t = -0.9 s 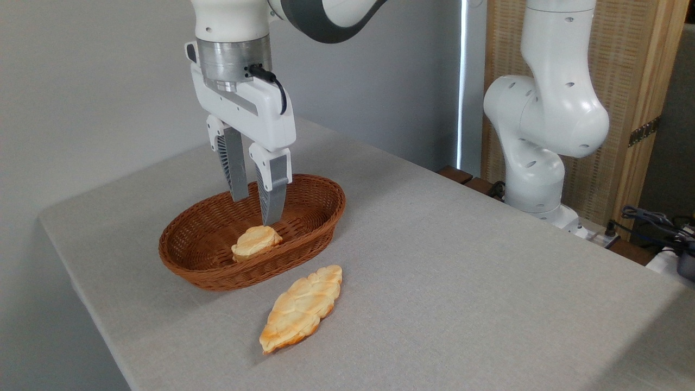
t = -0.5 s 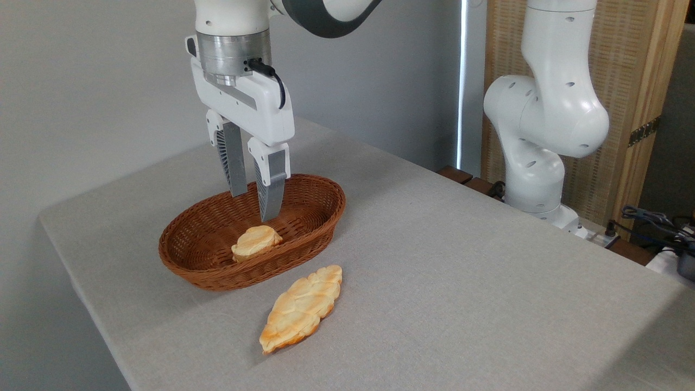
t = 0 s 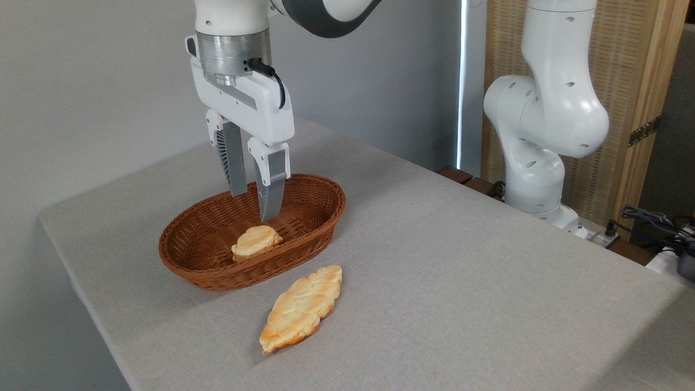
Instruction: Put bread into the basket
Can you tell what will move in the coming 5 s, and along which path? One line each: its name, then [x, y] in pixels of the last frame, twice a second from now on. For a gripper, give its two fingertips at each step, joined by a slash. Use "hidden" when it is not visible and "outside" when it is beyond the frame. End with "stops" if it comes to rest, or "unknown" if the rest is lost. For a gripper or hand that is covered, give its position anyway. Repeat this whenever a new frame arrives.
long leaf-shaped bread: [302, 308] [302, 308] [298, 307] [287, 304] [279, 301] [282, 304] [281, 304] [278, 304] [245, 290] [224, 201] [230, 215]
robot gripper: [239, 194]/[268, 220] [250, 243]/[288, 269] [259, 278]/[301, 306] [263, 295]/[304, 323] [267, 309]/[305, 336] [269, 312]/[301, 333] [270, 312]/[293, 329] [269, 312]/[285, 325] [232, 296]/[252, 313] [210, 209]/[224, 224] [224, 191]/[241, 212]

